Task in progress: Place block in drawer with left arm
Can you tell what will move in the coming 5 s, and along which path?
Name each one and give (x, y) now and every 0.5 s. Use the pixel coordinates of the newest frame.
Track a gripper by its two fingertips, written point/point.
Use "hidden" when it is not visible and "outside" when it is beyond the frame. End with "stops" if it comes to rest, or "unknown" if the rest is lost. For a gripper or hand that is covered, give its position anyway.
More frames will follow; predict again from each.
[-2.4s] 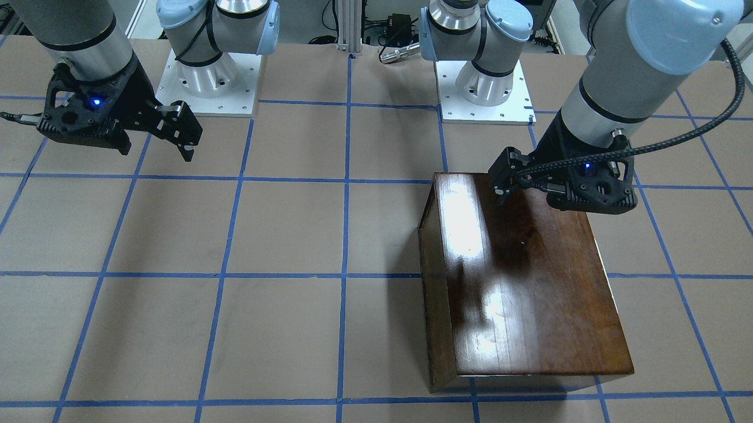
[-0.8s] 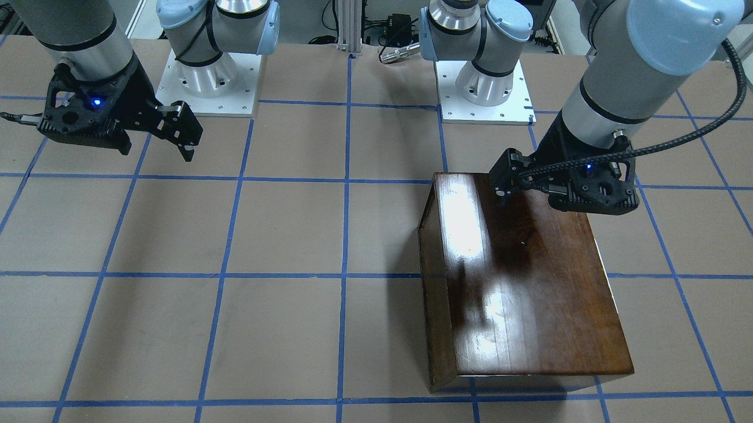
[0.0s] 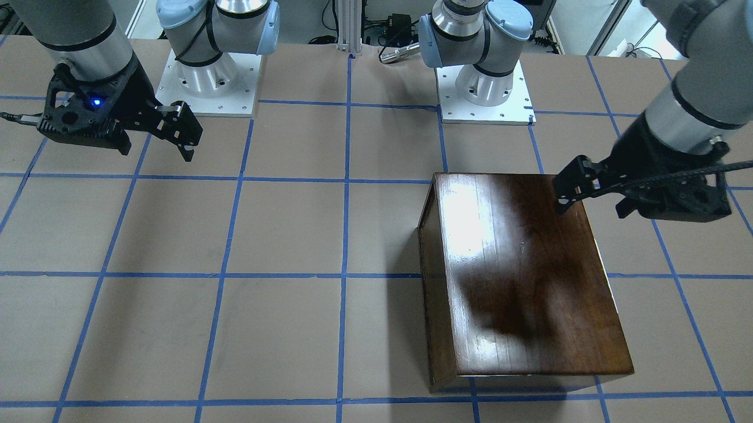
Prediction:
robot's left gripper: (615, 214)/(559, 211) (685, 229)/(634, 220) (684, 257)/(642, 245) (652, 274)/(618, 264) (636, 282)/(604, 273) (628, 285)/(597, 275) (623, 288)/(593, 278) (627, 291)/(596, 281) (640, 292)/(606, 280) (648, 293)/(612, 281) (652, 293)/(616, 278)

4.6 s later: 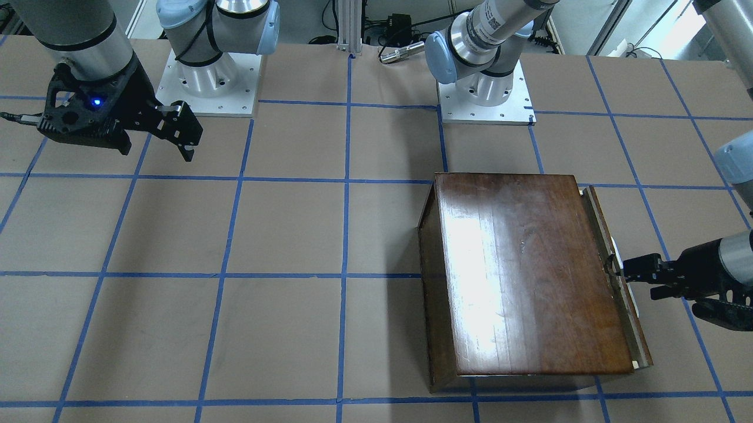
light wooden drawer with dark front: (557, 280) (561, 280) (566, 280) (570, 281) (579, 281) (587, 282) (594, 282) (600, 283) stops
robot's left gripper: (649, 294)/(613, 281) (652, 293)/(617, 277) (662, 296)/(625, 279) (669, 300)/(633, 283) (683, 300)/(645, 284) (691, 302)/(652, 285) (703, 303)/(664, 285) (716, 303)/(675, 285) outside/(739, 284) outside outside

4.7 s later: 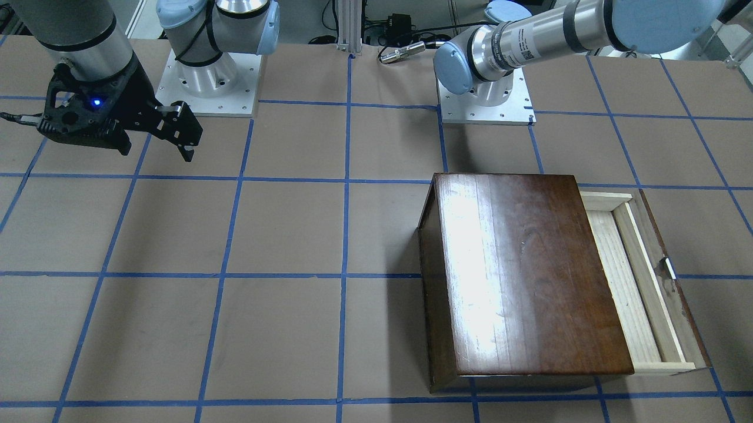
yellow block: hidden hidden hidden hidden hidden hidden hidden (666, 288) (657, 286) (641, 283) (624, 279)
robot's left gripper: outside outside outside outside outside outside outside (700, 292)/(674, 294) (655, 285)/(630, 287) (635, 285)/(612, 286) (644, 279)/(605, 279)

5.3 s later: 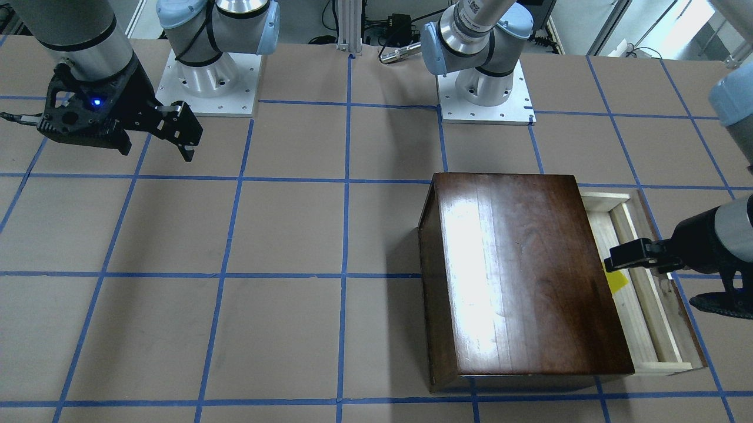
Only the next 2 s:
robot's left gripper: (654, 269)/(606, 268) (668, 241)/(611, 242) (620, 224)/(562, 229) (545, 213)/(488, 214) (536, 200)/(480, 198)

